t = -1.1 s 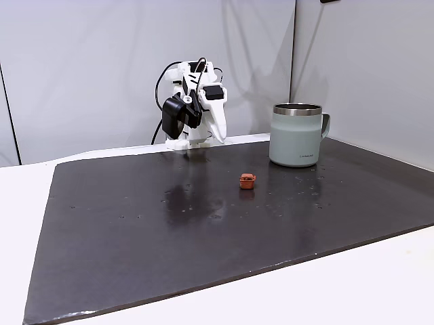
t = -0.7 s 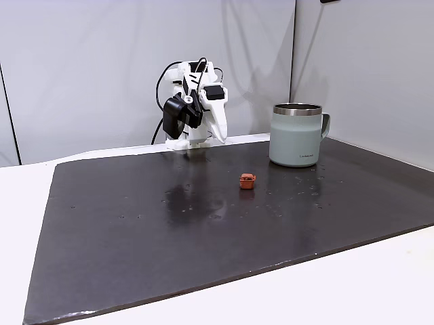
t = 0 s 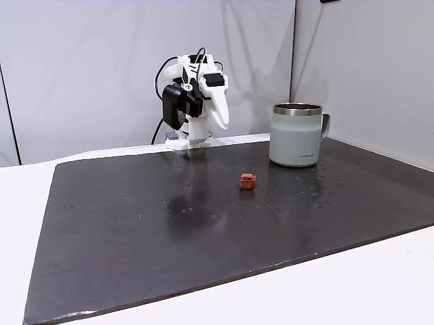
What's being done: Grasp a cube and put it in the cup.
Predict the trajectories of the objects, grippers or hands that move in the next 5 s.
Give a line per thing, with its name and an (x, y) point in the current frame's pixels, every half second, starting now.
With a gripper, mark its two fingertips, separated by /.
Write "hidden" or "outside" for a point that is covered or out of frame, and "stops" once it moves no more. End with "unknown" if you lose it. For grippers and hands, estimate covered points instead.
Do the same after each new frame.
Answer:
small orange cube: (248, 181) (248, 181) (248, 181) (248, 181) (248, 181) (248, 181) (248, 181) (248, 182) (248, 183) (248, 183) (248, 165)
white robot gripper: (226, 129)/(223, 127) (234, 116)/(231, 114) (244, 113)/(241, 111) (247, 133)/(243, 131) (241, 150)/(239, 146) (245, 158)/(242, 154) (245, 166)/(243, 162) (243, 186)/(241, 179) (243, 194)/(242, 184) (246, 192)/(244, 184) (245, 174)/(243, 167)

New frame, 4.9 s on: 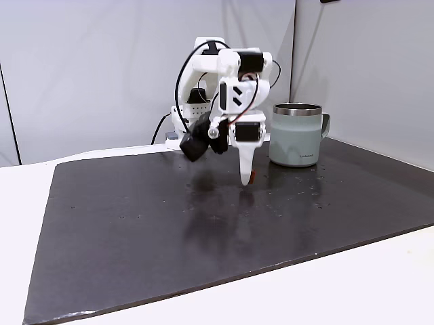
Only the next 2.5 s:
small orange cube: (248, 176) (248, 123) (255, 78) (292, 68) (285, 87) (289, 93)
white robot gripper: (245, 185)/(243, 177) (246, 128)/(243, 125) (256, 81)/(250, 81) (299, 68)/(284, 72) (294, 91)/(279, 91) (297, 97)/(283, 97)

